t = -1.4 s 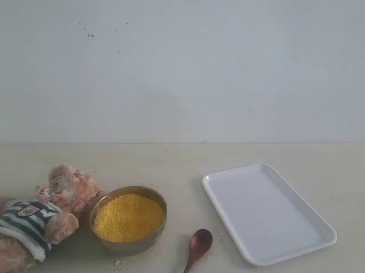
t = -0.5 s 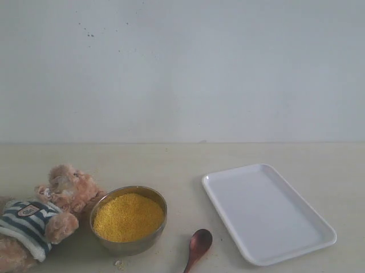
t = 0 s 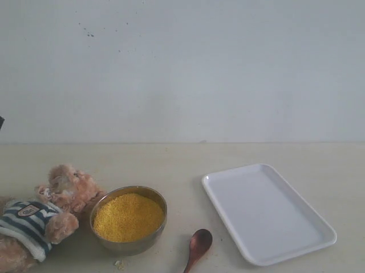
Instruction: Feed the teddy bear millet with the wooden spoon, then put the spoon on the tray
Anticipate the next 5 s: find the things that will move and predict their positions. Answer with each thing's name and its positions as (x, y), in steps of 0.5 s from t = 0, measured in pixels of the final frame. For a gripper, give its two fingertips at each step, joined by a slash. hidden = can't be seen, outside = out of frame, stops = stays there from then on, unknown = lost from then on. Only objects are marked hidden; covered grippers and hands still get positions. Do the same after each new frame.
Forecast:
teddy bear in striped sweater: (43, 218) (44, 219) (44, 219) (46, 221) (52, 227) (52, 224) (50, 213) (47, 201) (46, 191) (47, 196) (48, 196)
metal bowl of millet: (129, 220) (129, 220) (129, 220) (129, 220) (134, 223) stops
robot's left gripper: outside outside outside/(27, 206) (32, 230)/(62, 221) (60, 237)/(67, 239) (54, 226)/(63, 224) (44, 211)/(54, 203) (39, 193)/(49, 184) (40, 193)/(49, 186) (40, 202)/(50, 195) (41, 201)/(51, 195)

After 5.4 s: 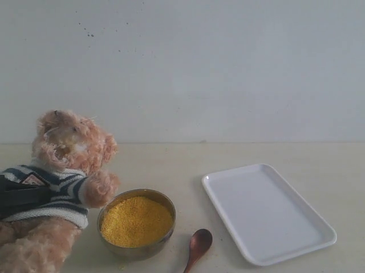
teddy bear in striped sweater: (52, 194) (52, 194) (52, 196) (50, 190) (49, 188) stops
robot's left gripper: (49, 199)/(57, 192) (49, 199)/(58, 193) (49, 203)/(58, 197) (48, 193)/(56, 186) (47, 188)/(56, 180) (47, 188)/(55, 180) (44, 190)/(53, 182) stops
robot's right gripper: outside outside (336, 202)/(336, 201) (281, 207)/(319, 200) (187, 210)/(223, 193) (220, 205)/(220, 205) (195, 254)/(197, 252) outside outside outside outside

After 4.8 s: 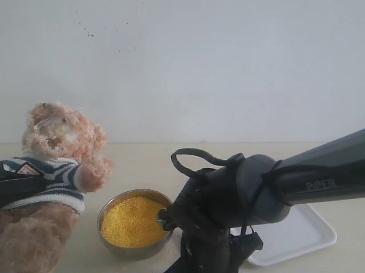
teddy bear in striped sweater: (47, 187) (46, 188) (45, 189) (45, 192) (42, 197) (39, 209) (43, 220) stops
metal bowl of millet: (136, 224) (136, 224) (136, 224) (136, 224) (136, 224) (136, 224) (136, 224) (136, 224) (140, 223) (144, 223) (135, 224)
wooden spoon: hidden hidden (290, 178) (280, 178) (235, 155) (186, 172) (151, 204) hidden hidden (168, 223) (159, 209)
robot's left gripper: (44, 190)/(53, 182) (43, 190)/(52, 182) (41, 191)/(50, 183) (40, 199)/(50, 192) (26, 201)/(38, 194) (27, 219)/(40, 213) (32, 235)/(44, 229) stops
robot's right gripper: outside (236, 221)/(243, 216) (299, 189)/(304, 182) (303, 200)/(306, 192) (247, 168)/(250, 160) (204, 179)/(203, 171) (183, 204)/(181, 197) (176, 209)/(173, 201) (172, 226)/(171, 219) (185, 235)/(185, 228) (175, 218)/(175, 210)

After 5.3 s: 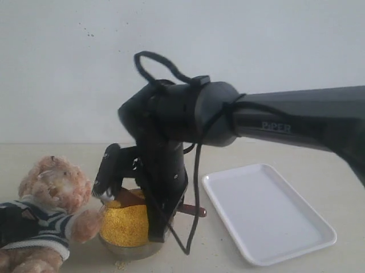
teddy bear in striped sweater: (44, 220) (49, 227) (55, 237) (58, 245) (58, 249) (58, 249) (58, 249) (58, 249) (58, 249) hidden (58, 229)
wooden spoon: (153, 202) (174, 205) (166, 206) (151, 193) (132, 217) (108, 221) (107, 216) (109, 210) hidden (123, 201) (170, 171)
robot's left gripper: (34, 234)/(46, 228) (37, 242)/(49, 235) (36, 264)/(48, 256) outside outside outside outside outside outside outside (42, 261)/(53, 252)
robot's right gripper: (168, 217)/(169, 209) (192, 222)/(193, 216) (175, 226)/(177, 221) (157, 213)/(161, 209) (144, 239)/(148, 232) (125, 243)/(128, 234) (124, 227)/(126, 218) (129, 221)/(131, 212) (126, 207)/(126, 198) (135, 206)/(135, 197) (166, 177)/(169, 169)

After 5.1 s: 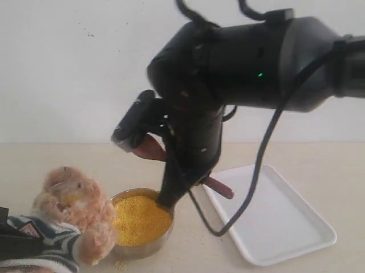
teddy bear in striped sweater: (58, 229) (40, 158) (48, 192) (56, 187) (50, 185) (44, 183) (43, 184) (42, 186) stops
wooden spoon: (179, 165) (190, 222) (169, 187) (146, 158) (154, 177) (161, 195) (164, 212) (165, 217) (167, 222) (171, 222) (171, 220)
robot's left gripper: (40, 256)/(51, 247) (32, 170)/(41, 159) (58, 200)/(65, 188) (71, 192)/(75, 180) (51, 194)/(57, 181) (50, 193)/(56, 182) (50, 193)/(57, 182) (48, 195)/(55, 184) (42, 199)/(50, 190) stops
robot's right gripper: (194, 184)/(197, 177) (201, 242)/(204, 235) (180, 208)/(184, 202) (159, 178)/(162, 172) (186, 174)/(187, 167) (188, 198)/(186, 192) (182, 213)/(179, 207) (180, 224)/(178, 217) (184, 228)/(182, 222) (189, 228)/(187, 221) (188, 226)/(186, 220)

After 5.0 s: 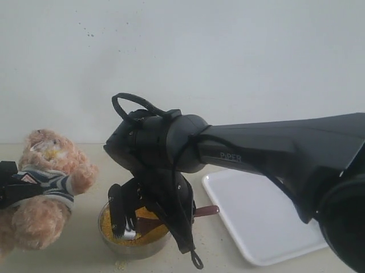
teddy bear in striped sweater: (42, 189) (48, 217) (63, 238) (67, 243) (67, 243) (67, 243) (66, 243) (65, 243) (64, 242) (53, 227) (30, 190)
wooden spoon: (171, 220) (168, 185) (151, 188) (121, 204) (117, 190) (121, 190) hidden hidden hidden hidden (176, 155)
robot's left gripper: (41, 199)/(50, 190) (47, 228)/(56, 218) outside/(56, 263) outside/(56, 270) outside/(56, 270) outside/(56, 270) outside/(56, 268) outside/(56, 267) outside/(56, 267) (46, 249)/(54, 237) (15, 205)/(25, 193)
robot's right gripper: (188, 226)/(186, 220) (188, 198)/(187, 192) (169, 207)/(170, 200) (142, 224)/(143, 216) (134, 203)/(136, 194) (138, 194)/(139, 185) (137, 205)/(138, 196) (128, 197)/(130, 188) (141, 177)/(143, 169) (160, 160)/(162, 151) (194, 175)/(197, 167)

